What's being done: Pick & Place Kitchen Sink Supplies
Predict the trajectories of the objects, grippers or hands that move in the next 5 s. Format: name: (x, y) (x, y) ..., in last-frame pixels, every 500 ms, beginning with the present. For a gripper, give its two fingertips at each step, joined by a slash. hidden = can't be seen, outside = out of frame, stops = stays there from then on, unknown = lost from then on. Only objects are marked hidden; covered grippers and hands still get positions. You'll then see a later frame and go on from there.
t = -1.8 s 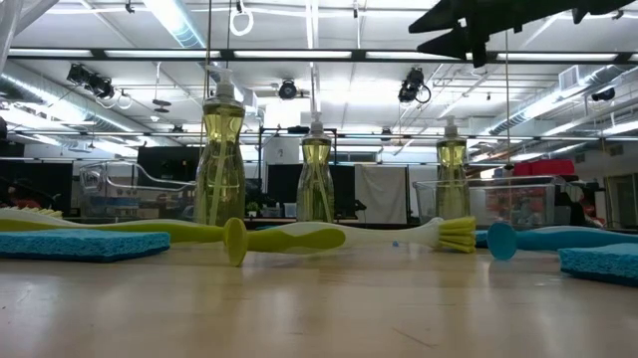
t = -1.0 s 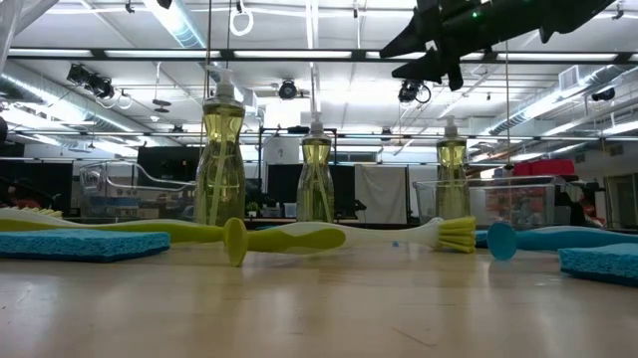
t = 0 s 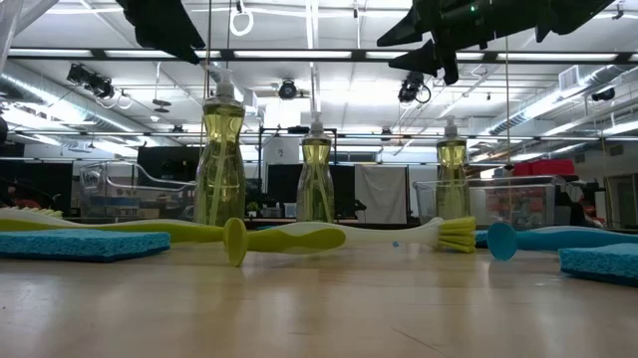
yellow soap pump bottle: (221, 160) (221, 160) (221, 160) (221, 160) (221, 160) (227, 160) (229, 160) (230, 160) (230, 160) (230, 160) (245, 140)
robot's left gripper: (200, 64)/(204, 50) (205, 89)/(212, 81) (178, 101)/(183, 92) (185, 133)/(191, 126) (187, 153)/(196, 145) (204, 135)/(216, 129) (213, 143)/(225, 133) (216, 142)/(227, 129) (219, 145)/(234, 135) (231, 157)/(248, 146) (243, 147)/(251, 140)
robot's right gripper: (377, 44)/(388, 64) (377, 46)/(388, 65) (377, 46)/(389, 66) (377, 46)/(389, 65) (377, 46)/(389, 65) (377, 46)/(388, 65) (378, 47)/(389, 66) (378, 48)/(390, 67) (378, 48)/(390, 67) (379, 57)/(392, 74) (377, 36)/(388, 56)

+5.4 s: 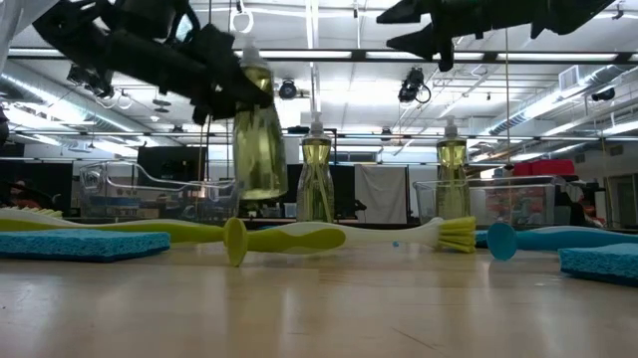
yellow soap pump bottle: (257, 123) (278, 88) (307, 82) (336, 83) (339, 85) (339, 86) (338, 88) (336, 91) (340, 95) (348, 100) (381, 95)
robot's left gripper: (266, 109)/(274, 98) (286, 73)/(291, 58) (318, 77)/(322, 60) (350, 74)/(353, 55) (350, 73)/(353, 53) (350, 73)/(353, 54) (349, 75)/(352, 56) (348, 77)/(351, 58) (347, 79)/(351, 58) (343, 85)/(350, 50) (324, 76)/(333, 44)
robot's right gripper: (377, 19)/(386, 42) outside/(380, 11) outside/(367, 5) outside/(344, 25) (333, 4)/(335, 32) (327, 4)/(330, 33) (322, 7)/(325, 34) (323, 13)/(324, 28) (323, 15)/(324, 26) (328, 17)/(329, 29) (354, 26)/(356, 35)

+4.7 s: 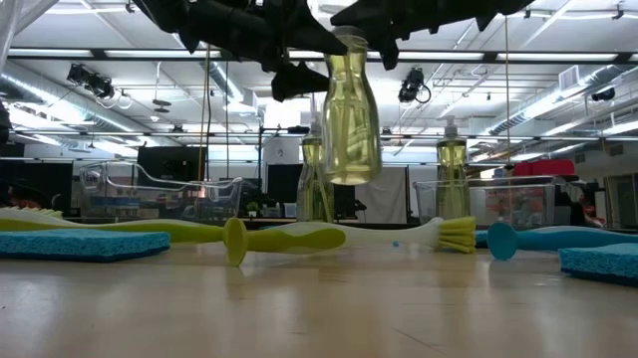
yellow soap pump bottle: (351, 101) (401, 90) (455, 87) (509, 89) (511, 111) (513, 133) (514, 147) (514, 164) (514, 171) stops
robot's left gripper: (337, 86)/(345, 52) (320, 67)/(329, 35) (319, 64)/(329, 32) (317, 66)/(329, 36) stops
robot's right gripper: (333, 23)/(334, 34) (377, 22)/(380, 30) (443, 22)/(447, 25) (483, 37)/(491, 38) (495, 57)/(505, 57) (497, 76)/(507, 77) (497, 90)/(507, 91) (496, 110)/(506, 109) (495, 117)/(505, 117) (490, 120)/(506, 119) (485, 119)/(509, 118)

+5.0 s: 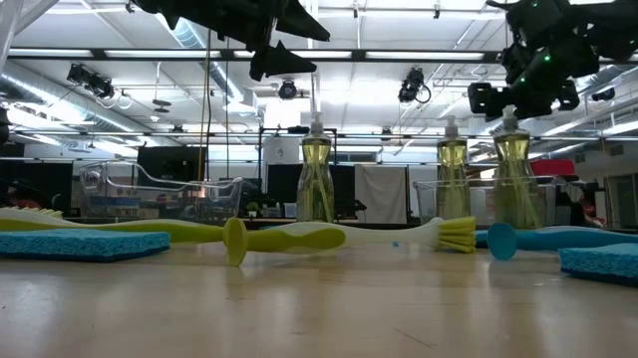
robot's left gripper: (316, 68)/(329, 38) (316, 68)/(329, 39) (315, 68)/(328, 40) (308, 60)/(326, 40) (301, 96)/(318, 84) (301, 121)/(321, 116) (299, 118)/(319, 111) (307, 127)/(327, 120) (311, 129)/(329, 122) (312, 131)/(327, 125) (316, 129)/(323, 126)
robot's right gripper: (485, 119)/(509, 118) (483, 115)/(512, 111) (490, 92)/(519, 87) (473, 54)/(497, 55) (450, 31)/(466, 44) (428, 38)/(445, 53) stops

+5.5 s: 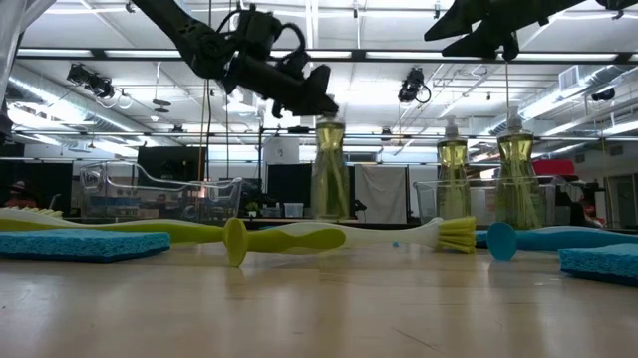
yellow soap pump bottle: (330, 163) (359, 116) (379, 91) (397, 82) (422, 89) (423, 92) (426, 103) (429, 113) (428, 130) (423, 156) (418, 169)
robot's left gripper: (333, 107)/(339, 105) (354, 58)/(361, 53) (364, 36)/(370, 30) (389, 25)/(394, 18) (411, 36)/(416, 29) (411, 38)/(416, 32) (413, 38)/(418, 32) (424, 52)/(428, 45) (434, 80)/(439, 74) (428, 102)/(434, 97) (424, 110)/(435, 100)
robot's right gripper: (424, 38)/(441, 53) (430, 9)/(447, 26) outside/(471, 5) outside/(471, 5) outside/(472, 1) outside outside outside/(475, 5) outside/(471, 15) (448, 16)/(461, 33) (449, 32)/(460, 48)

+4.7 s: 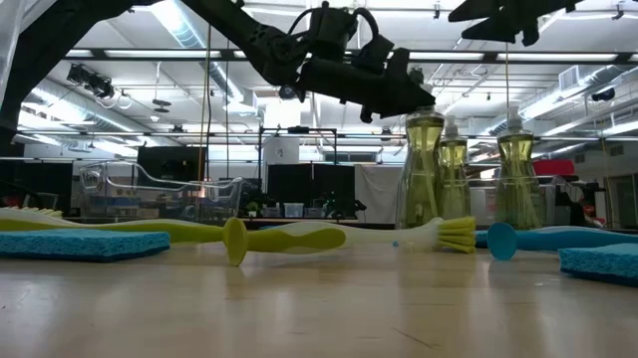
yellow soap pump bottle: (421, 167) (416, 170) (416, 170) (416, 170) (416, 170) (416, 170) (417, 167) (424, 149) (447, 108) (458, 120) (452, 146)
robot's left gripper: (426, 106)/(433, 100) (422, 111)/(436, 98) (396, 102)/(410, 87) (375, 56)/(388, 35) (369, 48)/(382, 28) (368, 49)/(382, 30) (368, 50)/(382, 30) (368, 48)/(382, 28) (368, 48)/(383, 27) (369, 47)/(384, 25) (370, 44)/(384, 21)
robot's right gripper: (448, 19)/(461, 35) (449, 38)/(460, 53) (437, 54)/(449, 67) (419, 81)/(434, 93) (397, 100)/(413, 108) (394, 107)/(409, 114) (399, 111)/(406, 114) (409, 83)/(415, 87) (450, 46)/(457, 49) (451, 62)/(459, 64) (437, 92)/(445, 93)

